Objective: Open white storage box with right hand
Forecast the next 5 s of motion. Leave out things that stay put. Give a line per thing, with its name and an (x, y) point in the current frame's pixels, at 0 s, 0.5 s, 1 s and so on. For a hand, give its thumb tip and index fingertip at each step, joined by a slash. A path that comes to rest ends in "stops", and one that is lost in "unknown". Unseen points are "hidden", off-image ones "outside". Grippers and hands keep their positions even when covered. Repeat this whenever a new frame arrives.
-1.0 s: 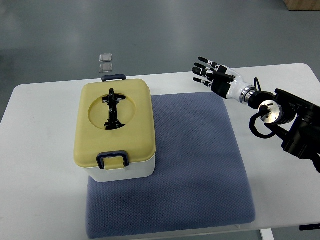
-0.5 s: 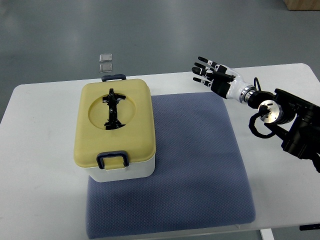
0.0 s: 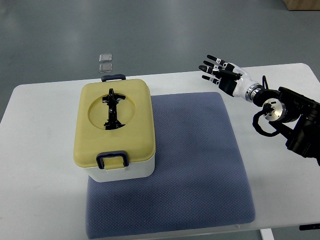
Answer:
yellow box lid with black handle: (114, 121) (114, 121) (114, 121) (114, 121) (114, 121) (114, 121) (114, 121) (114, 121) (114, 121) (112, 119) (111, 106)
right white robot hand: (199, 67)/(207, 56) (190, 63)/(198, 44) (175, 60)/(161, 21) (143, 87)/(96, 61) (123, 115)/(70, 113) (128, 108)/(79, 104) (129, 106)/(83, 102) (124, 106)/(89, 105) (120, 105)/(101, 109) (116, 100)/(104, 106) (117, 79)/(106, 84)

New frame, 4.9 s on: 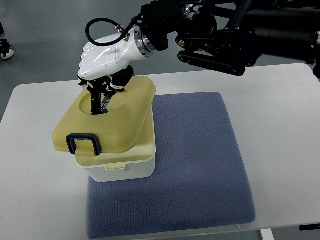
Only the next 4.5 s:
yellow box lid with black handle: (105, 113) (134, 74) (195, 73) (215, 95) (212, 114) (205, 130) (203, 133) stops
right white robot hand: (110, 89)/(99, 94) (147, 43)/(135, 47) (207, 45)/(197, 48) (228, 72)/(217, 76) (225, 97)/(215, 99) (218, 116)/(189, 106) (223, 110)/(188, 89) (205, 74)/(192, 36) (205, 62)/(203, 38) (206, 66)/(206, 48)

